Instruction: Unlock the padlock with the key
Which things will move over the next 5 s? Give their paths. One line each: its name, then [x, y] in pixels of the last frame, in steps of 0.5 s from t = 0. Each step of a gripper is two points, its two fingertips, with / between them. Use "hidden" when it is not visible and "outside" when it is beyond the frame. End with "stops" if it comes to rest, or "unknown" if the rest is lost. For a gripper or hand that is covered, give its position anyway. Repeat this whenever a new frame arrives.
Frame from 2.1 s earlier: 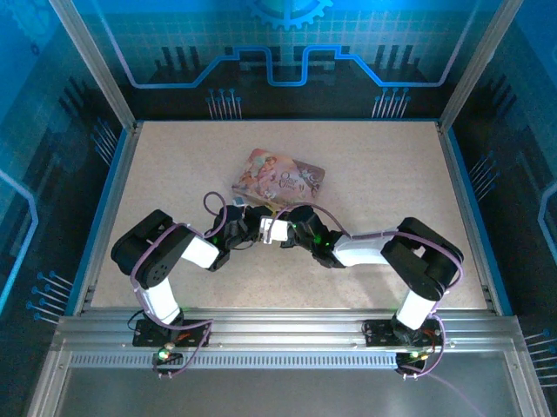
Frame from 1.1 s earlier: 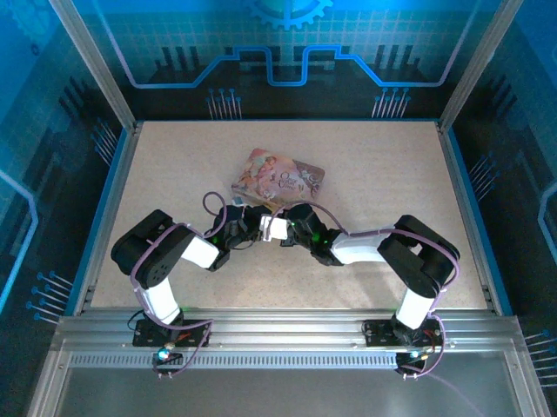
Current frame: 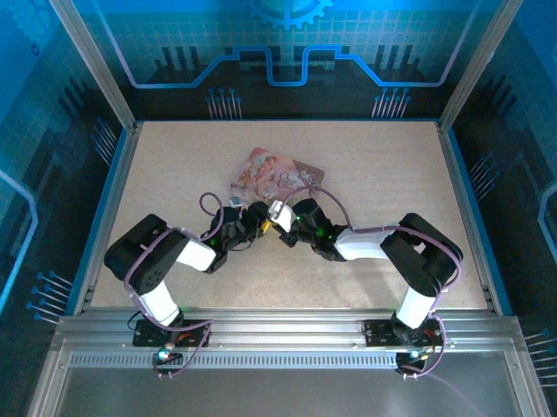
pink illustrated tin box: [277, 181] [277, 181] [277, 182] [278, 184] [280, 185] [284, 191] [289, 198] [291, 201] [289, 199] [285, 195] [282, 195]
small blue padlock: hidden [269, 214] [271, 215] [274, 216] [277, 216] [284, 221] [294, 229] [294, 235] [292, 233] [292, 226] [293, 224]
small silver key: hidden hidden [277, 220] [278, 220] [281, 220] [289, 225] [300, 234] [295, 241] [289, 239] [287, 232] [289, 230]
robot's left gripper: [269, 217]/[271, 208] [249, 223]/[254, 208] [214, 199]/[226, 183] [229, 174]/[241, 162] [239, 181]/[247, 173] [244, 193]/[252, 187] [250, 207]/[257, 200] [250, 208]/[257, 201] [249, 209]/[256, 203] [250, 211]/[257, 205] [251, 219]/[259, 213]
robot's right gripper: [275, 221]/[275, 221] [276, 222]/[276, 222] [277, 222]/[277, 222] [281, 225]/[281, 225] [283, 226]/[283, 226] [292, 229]/[292, 229] [305, 240]/[305, 240] [308, 244]/[310, 243] [310, 233]/[319, 230] [309, 208]/[317, 207] [320, 200]/[329, 199]

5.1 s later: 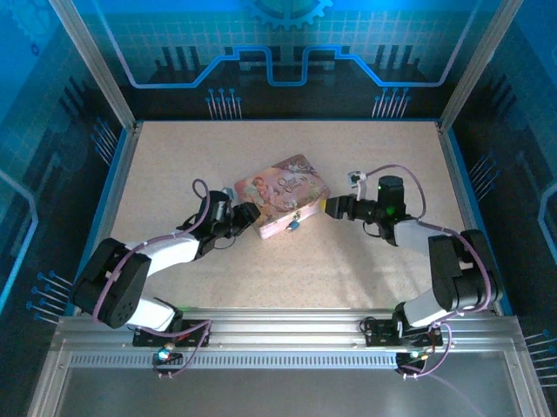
robot's right gripper: [321, 203]/[330, 201] [307, 224]/[315, 221] [294, 223]/[301, 220] [292, 221]/[299, 219] [292, 222]/[297, 220] [293, 223]/[297, 222] [296, 223]/[297, 223] [298, 223]/[299, 223] [301, 221]/[301, 221] [304, 220]/[304, 220] [305, 216]/[305, 216]

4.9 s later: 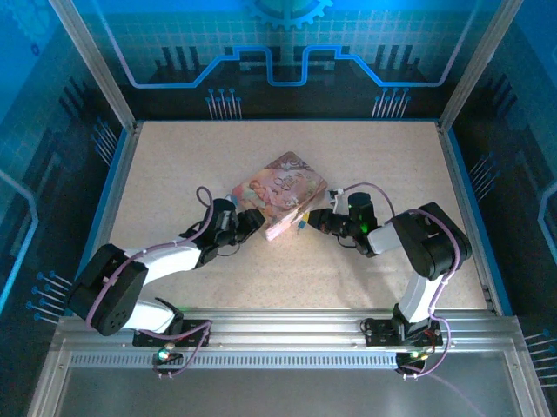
small blue padlock: [302, 222] [303, 222] [303, 223] [302, 224] [302, 224] [301, 224] [301, 221] [296, 223] [291, 226] [287, 228] [286, 228]
small silver key: [299, 230] [300, 228] [300, 230] [300, 231] [299, 232] [299, 231] [299, 228] [294, 231] [288, 233] stops
robot's left gripper: [256, 226]/[263, 219] [255, 227]/[264, 219] [257, 227]/[265, 219] [244, 230]/[255, 223] [275, 208]/[287, 204] [281, 217]/[293, 214] [278, 219]/[290, 215] [272, 220]/[283, 215] [266, 219]/[277, 213] stops
robot's right gripper: [305, 217]/[305, 217] [306, 214]/[306, 214] [309, 207]/[309, 207] [307, 210]/[307, 210] [305, 219]/[305, 219] [305, 219]/[305, 219] [305, 215]/[305, 215] [308, 209]/[308, 209] [298, 219]/[305, 216] [293, 226]/[299, 222] [288, 225]/[293, 221]

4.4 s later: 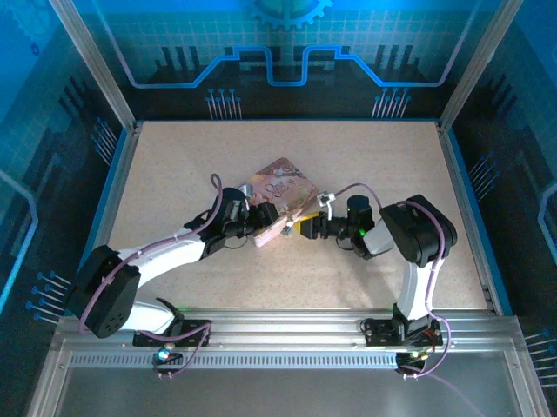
pink illustrated tin box: [274, 201] [273, 200] [273, 200] [272, 200] [272, 200] [272, 201] [270, 200] [267, 199] [264, 197] [265, 192] [267, 186]
small blue padlock: [287, 228] [287, 228] [286, 228] [286, 229] [288, 229] [290, 229] [291, 227] [292, 222] [293, 218] [297, 208] [301, 197]
small silver key: [284, 235] [284, 235] [284, 235] [285, 235] [286, 235] [288, 236] [289, 234] [290, 230] [291, 226] [296, 216] [301, 205]
robot's right gripper: [294, 225]/[300, 221] [288, 226]/[294, 221] [286, 225]/[289, 221] [287, 224]/[289, 223] [290, 224]/[290, 224] [293, 223]/[293, 223] [292, 221]/[292, 221] [294, 217]/[294, 217] [295, 209]/[295, 210] [293, 206]/[293, 206] [297, 192]/[297, 192]

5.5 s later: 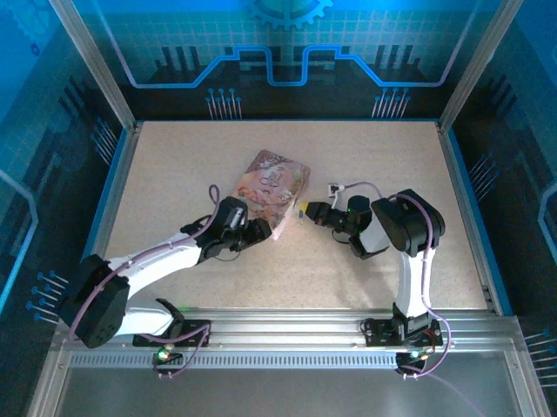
pink illustrated tin box: [270, 193] [270, 199] [265, 198] [265, 198] [265, 198] [265, 198] [265, 198] [264, 199] [261, 200] stops
small blue padlock: [300, 213] [297, 222] [290, 222] [288, 221] [288, 221] [288, 221] [288, 223] [289, 222] [290, 217] [291, 213] [293, 206]
small silver key: [300, 221] [297, 229] [289, 230] [290, 229] [291, 228] [291, 229] [289, 230] [287, 229] [288, 225] [289, 220] [291, 213]
robot's left gripper: [253, 238]/[268, 231] [266, 210]/[281, 205] [268, 213]/[283, 208] [266, 211]/[281, 206] [266, 211]/[281, 205] [266, 211]/[281, 205] [266, 211]/[281, 205] [265, 210]/[280, 205] [266, 211]/[280, 205] [271, 216]/[285, 211] [271, 216]/[285, 211]
robot's right gripper: [302, 206]/[302, 206] [298, 215]/[298, 215] [290, 216]/[291, 216] [295, 213]/[298, 213] [291, 212]/[294, 211] [287, 215]/[289, 215] [288, 218]/[289, 218] [289, 218]/[289, 218] [292, 214]/[292, 214] [294, 208]/[294, 209] [297, 200]/[297, 200]

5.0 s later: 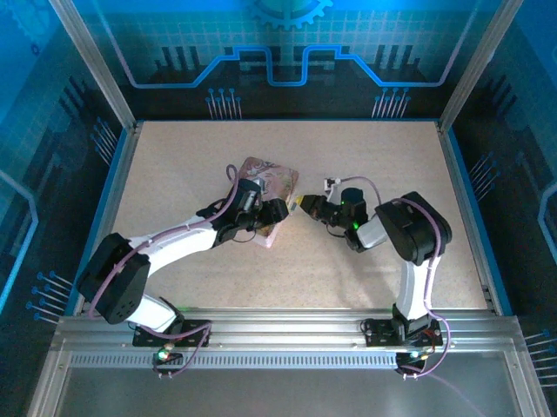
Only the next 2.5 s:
small blue padlock: [293, 206] [312, 222] [326, 255] stops
small silver key: [291, 213] [312, 230] [326, 262] stops
robot's left gripper: [271, 216]/[285, 211] [250, 208]/[267, 202] [227, 207]/[246, 200] [189, 200]/[215, 188] [171, 212]/[200, 205] [179, 200]/[208, 199]
robot's right gripper: [297, 200]/[297, 200] [315, 217]/[316, 217] [322, 248]/[325, 248] [337, 215]/[354, 214] [361, 208]/[389, 206] [354, 202]/[381, 195]

